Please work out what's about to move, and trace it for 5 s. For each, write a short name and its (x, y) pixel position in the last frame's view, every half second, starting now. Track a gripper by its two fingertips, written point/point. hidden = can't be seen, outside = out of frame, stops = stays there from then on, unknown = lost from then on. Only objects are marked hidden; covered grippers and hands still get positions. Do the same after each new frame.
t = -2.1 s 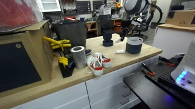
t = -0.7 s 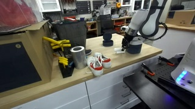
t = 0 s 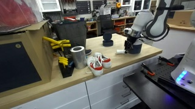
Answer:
white cylinder: (121, 51) (121, 52) (119, 50) stops
gripper: (125, 51)/(125, 53) (126, 51)/(126, 53) (124, 48)/(124, 49) (124, 47)/(125, 51) (123, 45)/(121, 49) (123, 33)/(119, 35) (133, 28)/(128, 32) (136, 35)/(133, 37) (134, 40)/(134, 40) (133, 43)/(133, 43) (133, 42)/(133, 42)

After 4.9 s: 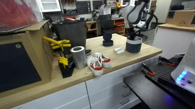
gripper: (133, 43)/(133, 43) (131, 42)/(131, 42) (132, 41)/(132, 41) (136, 41)/(136, 41) (138, 42)/(138, 42) (136, 41)/(136, 41) (135, 39)/(135, 39) (135, 40)/(135, 40) (137, 41)/(137, 41) (138, 41)/(138, 41) (134, 36)/(134, 36)

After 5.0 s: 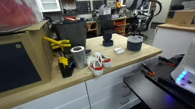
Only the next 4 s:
gripper: (134, 36)/(134, 36) (134, 33)/(134, 34) (136, 29)/(132, 31) (139, 23)/(131, 27) (137, 17)/(129, 20) (132, 10)/(123, 11) (130, 5)/(120, 5) (128, 6)/(119, 6) (127, 8)/(118, 8)

